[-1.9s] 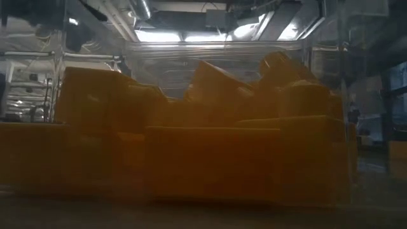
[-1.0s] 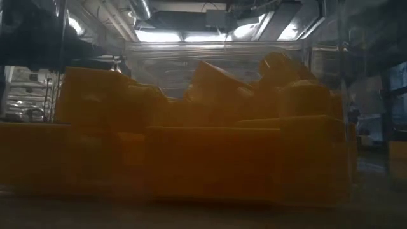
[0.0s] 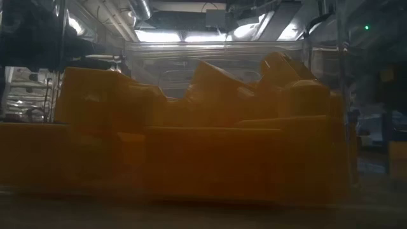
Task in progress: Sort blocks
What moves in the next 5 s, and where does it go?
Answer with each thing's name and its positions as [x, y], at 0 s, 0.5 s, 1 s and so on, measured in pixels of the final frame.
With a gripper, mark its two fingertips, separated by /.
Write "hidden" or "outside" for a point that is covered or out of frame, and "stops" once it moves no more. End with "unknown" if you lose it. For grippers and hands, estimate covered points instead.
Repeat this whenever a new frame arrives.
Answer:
yellow block: hidden hidden hidden hidden hidden hidden [378, 73] hidden hidden [229, 11] [217, 15]
robot's left gripper: [111, 66]/[104, 52] [111, 66]/[104, 52] [111, 66]/[104, 52] [110, 65]/[103, 52] [105, 54]/[90, 41] [106, 60]/[93, 45] stops
robot's right gripper: outside outside outside outside outside outside outside/[340, 19] outside outside outside/[208, 19] outside/[203, 26]

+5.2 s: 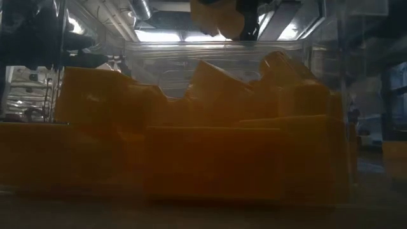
clear plastic bin: [178, 102] [178, 102] [178, 102] [178, 102] [178, 102] [178, 102] [178, 102] [178, 102] [178, 102] [250, 102] [293, 102]
yellow block: [217, 14] [196, 89] [196, 96] [196, 104] [196, 104] [196, 104] [196, 104] [196, 104] [196, 104] hidden hidden
yellow block: [397, 160] [397, 160] [397, 160] [397, 160] [397, 160] [397, 160] [400, 160] [404, 158] [397, 113] [367, 82] [350, 45]
robot's right gripper: outside/[202, 21] outside/[207, 27] outside/[290, 20] [392, 37]/[361, 49] outside/[403, 106] outside/[392, 123] outside/[394, 144] outside outside/[393, 123] [365, 27]/[344, 35] [377, 55]/[355, 61]

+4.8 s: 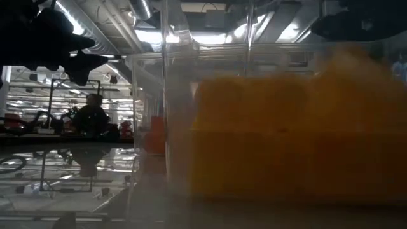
clear plastic bin: [293, 102] [293, 102] [293, 102] [293, 102] [293, 102] [277, 103] [247, 104] [219, 106] stops
yellow block: [350, 64] [350, 16] hidden [362, 92] [362, 92] [349, 91] [317, 93] [286, 97] stops
robot's right gripper: [375, 53]/[354, 58] [358, 7]/[339, 20] outside outside/[326, 4] outside/[391, 20] outside [379, 37]/[347, 57] outside outside outside outside

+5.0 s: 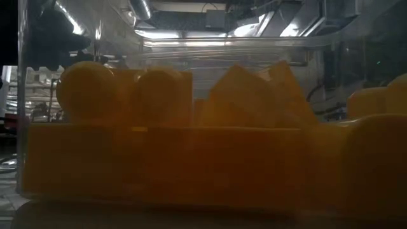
yellow block: [286, 97] [286, 97] [286, 97] [286, 97] [286, 97] [286, 97] [286, 97] [286, 97] [286, 97] [272, 100] [272, 100]
long yellow block: hidden hidden hidden hidden hidden [361, 71] hidden hidden [312, 3] [347, 78] [347, 78]
robot's right gripper: outside outside outside outside outside [378, 66]/[378, 66] outside outside outside outside outside

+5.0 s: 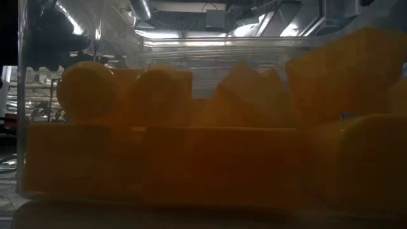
clear plastic bin: [219, 106] [219, 106] [219, 106] [219, 106] [219, 106] [219, 106] [218, 106] [205, 104] stops
yellow block: [272, 100] [272, 100] [272, 100] [272, 100] [272, 100] [272, 100] [271, 100] [258, 101] stops
long yellow block: [347, 78] [347, 78] [347, 78] [347, 78] [347, 78] [347, 78] [345, 78] [327, 80] [323, 81] stops
robot's right gripper: outside outside outside outside outside outside outside outside outside outside [288, 11]/[292, 17]

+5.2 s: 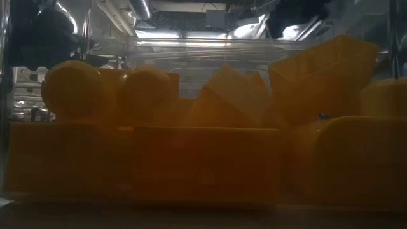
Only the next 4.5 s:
robot's right gripper: [270, 19]/[277, 21] [221, 53]/[227, 56] [215, 65]/[223, 68] [222, 51]/[227, 53] [341, 33]/[329, 51] outside outside outside outside outside

